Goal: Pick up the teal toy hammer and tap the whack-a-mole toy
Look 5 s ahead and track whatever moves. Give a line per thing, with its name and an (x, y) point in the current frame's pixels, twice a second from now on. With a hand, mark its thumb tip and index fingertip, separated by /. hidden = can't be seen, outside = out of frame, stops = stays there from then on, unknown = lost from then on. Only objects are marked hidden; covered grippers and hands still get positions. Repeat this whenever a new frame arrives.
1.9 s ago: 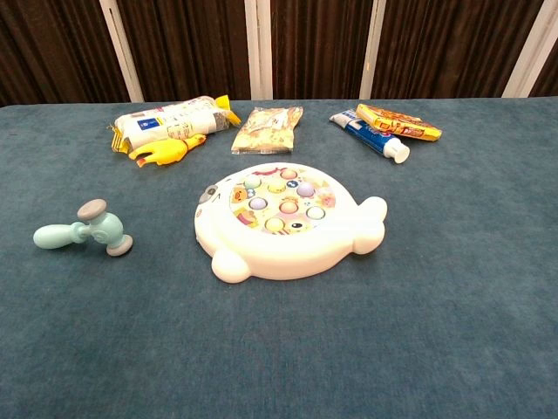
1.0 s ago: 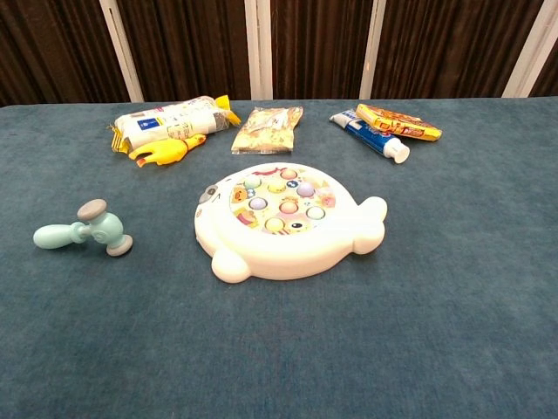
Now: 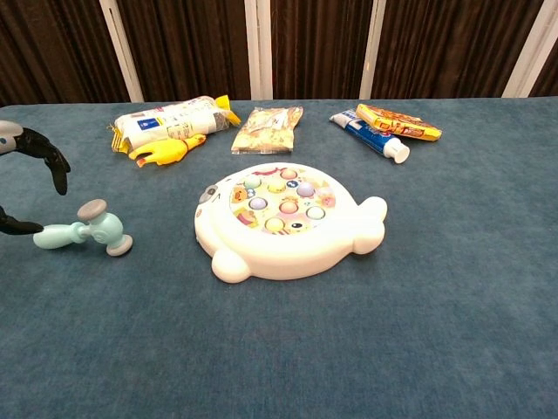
teal toy hammer: (89, 230) (89, 230) (89, 230) (89, 230) (89, 230) (93, 216) (103, 204) (124, 181) (158, 138) (203, 121) (221, 135)
five-fingered robot hand: (42, 229)/(63, 193) (70, 225)/(81, 205) (85, 231)/(94, 202) (88, 234)/(97, 203) (88, 237)/(97, 204) (93, 222)/(98, 194) (102, 211)/(105, 186) (121, 188)/(124, 162) (156, 144)/(158, 119) (205, 127)/(204, 105) (224, 140)/(225, 118)

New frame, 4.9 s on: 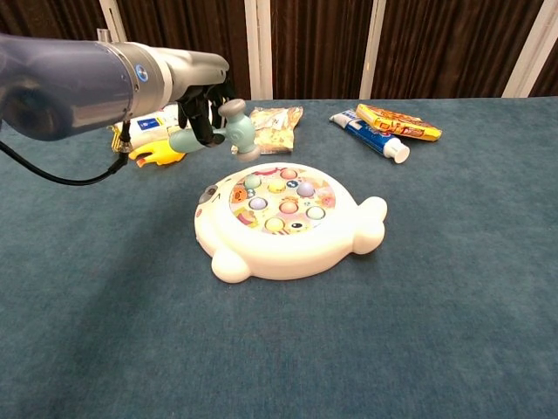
teal toy hammer: (221, 134) (222, 142) (223, 154) (231, 150) (248, 146) (257, 154) (258, 161) (260, 146) (205, 141) (135, 172) (106, 202)
five-fingered robot hand: (224, 138)/(223, 117) (226, 146)/(231, 124) (225, 159)/(234, 136) (233, 155)/(241, 132) (250, 151)/(258, 127) (259, 160)/(269, 135) (259, 167)/(272, 142) (261, 151)/(273, 126) (206, 146)/(213, 121) (136, 178)/(141, 153) (108, 208)/(114, 184)

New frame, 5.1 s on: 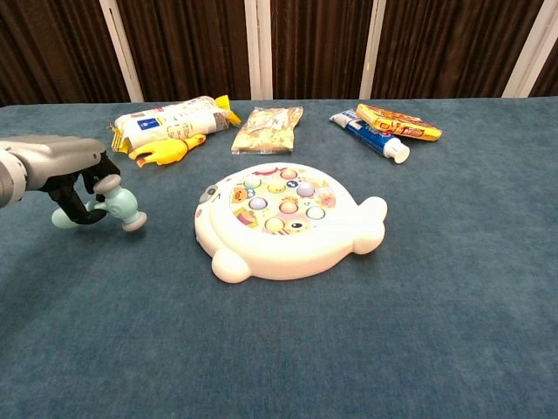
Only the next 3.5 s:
teal toy hammer: (104, 206) (107, 215) (105, 221) (107, 216) stops
five-fingered robot hand: (106, 212)/(112, 188) (111, 221)/(117, 196) (106, 229)/(116, 203) (108, 223)/(117, 196) (108, 219)/(116, 193) (104, 216)/(112, 191) (99, 211)/(109, 185) (31, 208)/(69, 118)

